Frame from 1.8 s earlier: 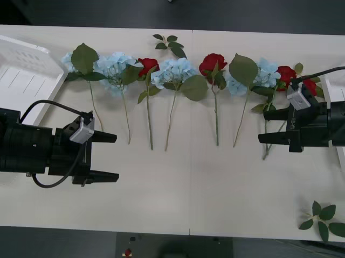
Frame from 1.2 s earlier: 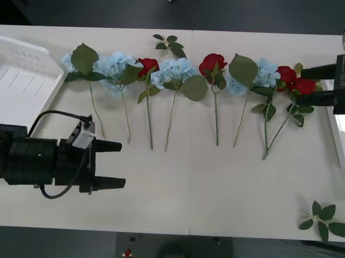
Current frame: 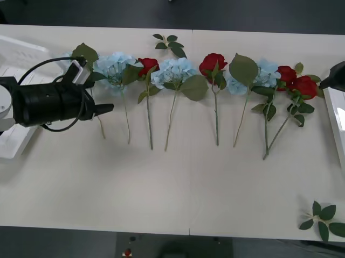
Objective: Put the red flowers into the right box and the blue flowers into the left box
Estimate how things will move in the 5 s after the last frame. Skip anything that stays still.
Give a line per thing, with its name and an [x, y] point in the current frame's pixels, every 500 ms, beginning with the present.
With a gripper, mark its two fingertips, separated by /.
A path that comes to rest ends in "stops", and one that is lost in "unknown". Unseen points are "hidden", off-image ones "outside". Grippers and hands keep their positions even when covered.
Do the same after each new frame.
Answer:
blue hydrangea: [87, 77] [87, 77] [87, 77] [87, 77] [87, 77] [87, 77] [86, 78] [85, 78] [87, 78] [85, 67] [59, 48]
blue hydrangea: [119, 82] [119, 82] [119, 82] [119, 82] [119, 82] [119, 82] [119, 82] [119, 82] [119, 83] [118, 87] [121, 88]
red rose: [296, 106] [296, 106] [296, 106] [295, 106] [294, 109] [333, 86] hidden hidden hidden hidden hidden
robot's left gripper: [111, 104]/[94, 84] [92, 86]/[73, 86] [58, 88]/[37, 91] [68, 83]/[46, 85] [103, 81]/[82, 82] [106, 94]/[85, 93] [103, 97]/[82, 96] [89, 95]/[86, 95] [87, 95]/[87, 95] [83, 88]/[83, 88] [53, 67]/[53, 67]
robot's right gripper: [324, 87]/outside [297, 100]/[317, 108] [275, 101]/[300, 111] [280, 109]/[296, 115] [291, 113]/[291, 113] [331, 92]/[331, 92] outside outside outside outside [331, 69]/outside

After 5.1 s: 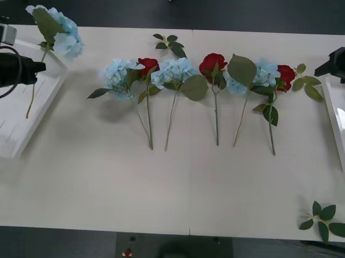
blue hydrangea: [53, 45] [16, 40] [2, 41] [4, 46] [7, 51] [13, 62] [17, 73] [18, 76] stops
robot's left gripper: [42, 65]/[42, 65] outside outside outside outside outside outside outside [24, 69]/[19, 69] [74, 114]/[70, 109] [108, 123]/[95, 116]
robot's right gripper: [315, 74]/[337, 80] [271, 88]/[291, 95] [262, 102]/[287, 107] [270, 104]/[282, 107] [276, 105]/[276, 106] [337, 73]/[337, 73] outside outside outside outside [296, 106]/[314, 110]

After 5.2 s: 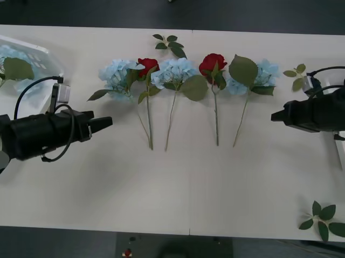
blue hydrangea: [121, 89] [121, 89] [121, 89] [121, 89] [121, 89] [122, 89] [122, 89] [122, 94] [102, 84] [62, 58] [11, 20]
blue hydrangea: [251, 85] [251, 85] [251, 85] [251, 85] [248, 82] [256, 60] [299, 16] [268, 29] [229, 34] [205, 33] [193, 45]
robot's left gripper: [111, 120]/[95, 115] [111, 119]/[99, 127] [124, 113]/[108, 121] [128, 94]/[113, 104] [141, 96]/[125, 105] [144, 99]/[130, 107] [136, 102]/[135, 102] [138, 109]/[138, 109] [112, 103]/[112, 103] [55, 81]/[55, 81] outside
robot's right gripper: [272, 118]/[288, 123] [251, 117]/[266, 123] [240, 107]/[255, 112] [229, 109]/[244, 115] [232, 113]/[232, 113] [243, 90]/[243, 90] [303, 17]/[303, 18] outside [205, 62]/[205, 62] [194, 67]/[194, 67] [177, 95]/[178, 95]

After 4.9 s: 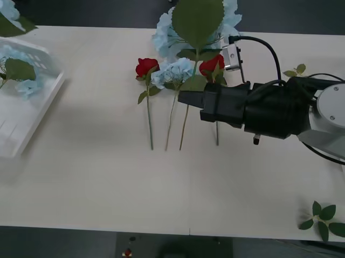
blue hydrangea: [11, 20] hidden [5, 42] [9, 51] [15, 65] [14, 70] [9, 70] [6, 73] stops
blue hydrangea: [196, 47] [182, 35] stops
robot's left gripper: outside outside outside outside [10, 88]/[10, 88] [23, 89]/outside [3, 86]/outside outside [5, 23]/[20, 37] [34, 56]/[58, 60] [73, 75]/[96, 71]
robot's right gripper: [179, 95]/[179, 95] [162, 82]/[162, 82] stops

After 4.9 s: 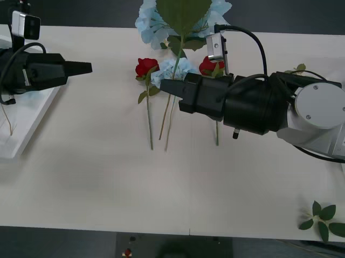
blue hydrangea: [182, 37] [182, 37] [182, 37] [182, 37] [182, 37] [182, 36] [181, 36] [181, 36] [173, 35] [147, 29] [81, 19]
robot's left gripper: [64, 70]/[89, 67] [99, 94]/[119, 91] [136, 115]/[151, 107] [160, 124]/[172, 114] [175, 125]/[184, 114] [177, 123]/[183, 116] [180, 119]/[180, 119] [180, 119]/[180, 119] [174, 118]/[175, 118] [152, 108]/[152, 108] [92, 75]/[92, 75]
robot's right gripper: [161, 83]/[161, 83] [161, 83]/[161, 83] [161, 83]/[161, 83] [161, 83]/[161, 83] [161, 83]/[161, 83] [161, 83]/[161, 83] [161, 83]/[161, 83] [155, 83]/[167, 83] [157, 83]/[176, 86] [234, 53]/[242, 65] [292, 77]/[308, 82]

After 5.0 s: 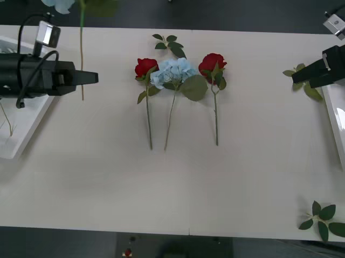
blue hydrangea: [81, 19] hidden hidden [10, 21] [9, 40] [12, 60] [14, 64] [16, 64] stops
robot's left gripper: [92, 75]/[92, 75] [12, 59]/[12, 59] outside outside outside outside [16, 127]/outside outside outside [33, 60]/[36, 58] [82, 86]/[74, 81]
robot's right gripper: [292, 77]/[308, 82] [238, 71]/[266, 75] [205, 82]/[234, 87] [204, 97]/[232, 99] [206, 108]/[233, 110] [203, 107]/[215, 107] [212, 105]/[213, 105] [268, 71]/[269, 71] outside outside outside

